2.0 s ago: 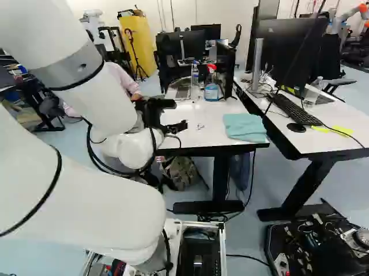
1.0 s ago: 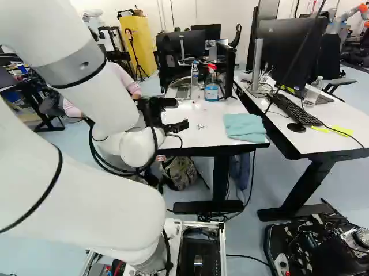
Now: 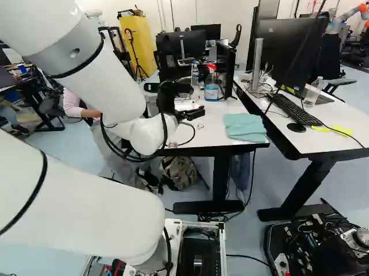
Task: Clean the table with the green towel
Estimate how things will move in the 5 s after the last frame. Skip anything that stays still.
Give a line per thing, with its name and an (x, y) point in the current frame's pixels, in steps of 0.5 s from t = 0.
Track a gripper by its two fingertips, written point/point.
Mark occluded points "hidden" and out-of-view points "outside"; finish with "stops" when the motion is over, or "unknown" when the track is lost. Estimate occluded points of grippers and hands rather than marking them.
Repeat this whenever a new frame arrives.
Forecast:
robot's right gripper: (177, 110)/(203, 112) (187, 107)/(213, 110) (197, 106)/(224, 110) (208, 107)/(235, 112) (218, 109)/(245, 115) (227, 111)/(253, 118) (232, 116)/(258, 124) (235, 121)/(260, 129) (233, 124)/(258, 133) stops

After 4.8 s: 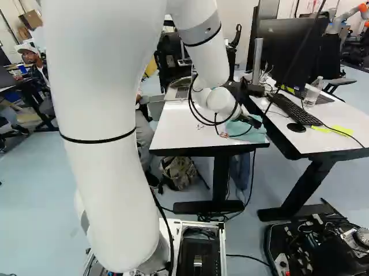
green towel: (245, 127) (245, 125) (246, 125) (240, 122) (233, 119) (228, 117) (224, 114) (222, 118) (221, 121) (217, 125) (216, 126)
robot's right gripper: (234, 123)/(259, 132) (241, 126)/(252, 130) (246, 127)/(248, 128) (243, 121)/(245, 122) (234, 116)/(236, 116) (228, 111)/(230, 111) (224, 112)/(226, 112) (223, 114)/(225, 115) (221, 117)/(223, 118) (218, 122)/(220, 123) (217, 124)/(219, 124)

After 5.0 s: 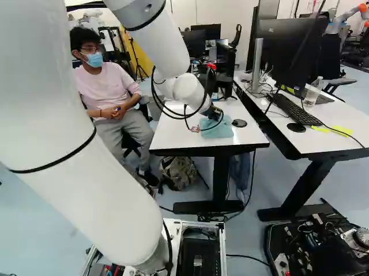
green towel: (216, 126) (217, 127) (217, 127) (217, 127) (217, 127) (214, 127) (207, 127) (200, 126) (205, 128) (212, 127) (209, 124)
robot's right gripper: (217, 124)/(219, 124) (217, 127)/(219, 128) (217, 128)/(219, 128) (217, 129)/(219, 129) (217, 129)/(219, 130) (215, 129)/(217, 130) (206, 128)/(208, 128) (198, 128)/(200, 129) (206, 131)/(208, 131) (215, 130)/(217, 130) (212, 125)/(214, 126)

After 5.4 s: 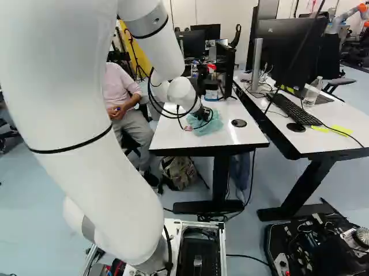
green towel: (205, 122) (197, 124) (201, 128) (209, 129) (211, 129) (213, 129) (214, 129) (217, 129) (225, 129) (235, 129) (239, 129)
robot's right gripper: (205, 125)/(207, 125) (198, 126)/(200, 127) (202, 131)/(204, 131) (211, 131)/(213, 132) (217, 129)/(219, 130) (216, 128)/(218, 128) (213, 127)/(215, 128) (217, 125)/(219, 126) (226, 125)/(228, 126) (237, 125)/(239, 126) (240, 125)/(242, 126)

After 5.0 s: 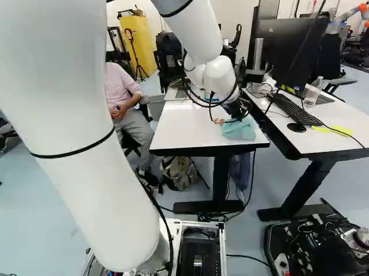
green towel: (239, 129) (234, 123) (229, 118) (223, 112) (220, 107) (218, 104) (217, 104) (217, 106) (217, 108) stops
robot's right gripper: (240, 125)/(242, 126) (236, 121)/(238, 122) (230, 115)/(232, 115) (224, 109)/(226, 109) (218, 103)/(220, 103) (217, 101)/(219, 101) (216, 101)/(218, 101) (216, 104)/(218, 104) (216, 107)/(217, 107) (215, 108)/(217, 108) (215, 111)/(217, 111)

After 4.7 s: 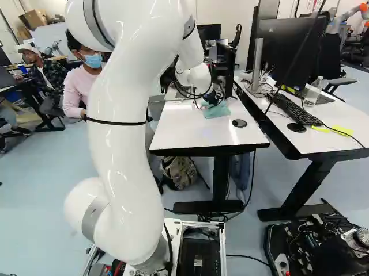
green towel: (217, 110) (217, 110) (216, 110) (216, 110) (214, 110) (208, 108) (205, 110) (208, 112) (214, 111) (212, 110) (208, 109)
robot's right gripper: (215, 109)/(217, 109) (214, 112)/(216, 112) (214, 113)/(216, 113) (214, 114)/(216, 114) (213, 112)/(215, 112) (206, 110)/(208, 110) (201, 113)/(203, 113) (207, 115)/(208, 115) (214, 114)/(216, 114) (215, 111)/(217, 111) (209, 109)/(210, 109)

